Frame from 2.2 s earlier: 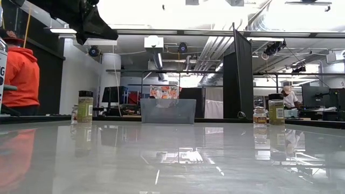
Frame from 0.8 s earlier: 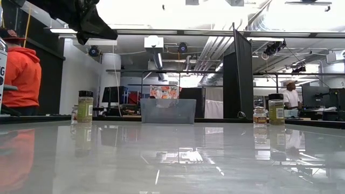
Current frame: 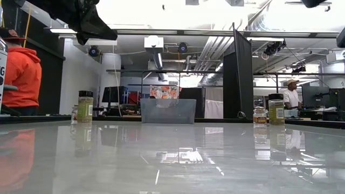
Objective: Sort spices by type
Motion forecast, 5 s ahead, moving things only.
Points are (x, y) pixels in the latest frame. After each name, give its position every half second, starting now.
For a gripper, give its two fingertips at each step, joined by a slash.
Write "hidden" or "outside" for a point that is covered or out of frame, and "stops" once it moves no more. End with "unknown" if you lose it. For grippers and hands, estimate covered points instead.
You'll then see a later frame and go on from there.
robot's left gripper: (116, 38)/(116, 38) (115, 40)/(115, 40) (115, 40)/(115, 40) (115, 40)/(115, 40) (115, 40)/(115, 40) (115, 40)/(115, 40) (115, 40)/(115, 40) (115, 40)/(115, 40) (114, 43)/(114, 43) stops

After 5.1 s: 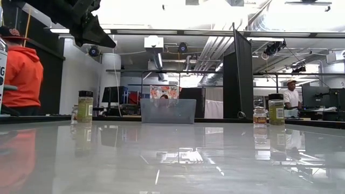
white-labelled seasoning jar: (1, 78) (1, 78) (1, 78) (1, 78) (1, 78) (2, 79) (3, 79) (42, 84) (123, 94) (141, 97) (136, 97)
robot's left gripper: (115, 46)/(115, 46) (115, 45)/(115, 45) (110, 16)/(110, 16) outside outside outside outside (49, 29)/(49, 29) (152, 56)/(152, 56) (158, 26)/(158, 26) (87, 61)/(87, 61)
robot's right gripper: outside outside (272, 14)/(272, 14) (195, 23)/(200, 32) (209, 39)/(209, 40) (257, 71)/(257, 71) (265, 65)/(265, 65) (271, 57)/(271, 57) (265, 30)/(265, 30) (254, 26)/(254, 26) (235, 21)/(235, 21)

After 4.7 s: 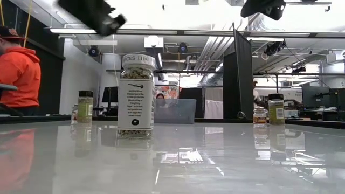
white-labelled seasoning jar: (136, 97) (136, 97) (153, 98) (191, 99) (224, 100) (239, 100) (239, 100) (239, 100) (238, 100) (312, 36) hidden
robot's left gripper: (99, 38)/(99, 38) (101, 85)/(101, 85) (124, 103)/(124, 103) (163, 108)/(163, 108) (199, 107)/(199, 107) (130, 64)/(130, 64) (100, 34)/(100, 34) (99, 32)/(99, 32) (101, 33)/(101, 33) (112, 30)/(112, 30) (119, 31)/(119, 31)
robot's right gripper: (243, 17)/(243, 17) (230, 27)/(230, 27) (230, 29)/(230, 29) (232, 30)/(232, 30) (231, 29)/(231, 29) (222, 1)/(214, 20) (236, 38)/(213, 58) (243, 84)/(222, 90) (244, 98)/(226, 99) (282, 24)/(269, 37) outside

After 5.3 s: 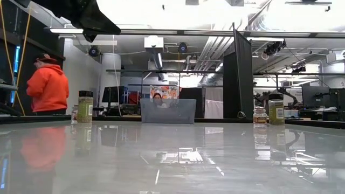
robot's left gripper: (120, 32)/(120, 32) (120, 32)/(120, 32) (119, 33)/(119, 33) (120, 35)/(120, 35) (119, 37)/(119, 37) (119, 38)/(119, 38) (117, 40)/(117, 40) stops

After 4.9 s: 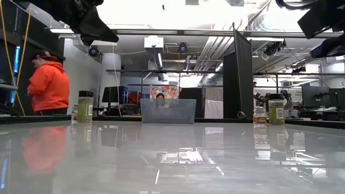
green spice jar with black lid: (85, 107) (85, 107) (85, 107) (85, 107) (85, 107) (85, 107) (87, 107) (87, 66) hidden hidden hidden
robot's left gripper: (117, 40)/(117, 40) (117, 39)/(117, 39) (108, 42)/(109, 40) (87, 74)/(95, 72) (81, 87)/(92, 87) (79, 97)/(90, 97) (85, 98)/(90, 98) (82, 60)/(85, 55) outside outside outside
robot's right gripper: outside outside (291, 38)/(291, 38) (207, 18)/(207, 18) (186, 40)/(186, 40) (170, 40)/(170, 40) (169, 40)/(169, 40) (172, 47)/(172, 47) (171, 57)/(171, 57) stops

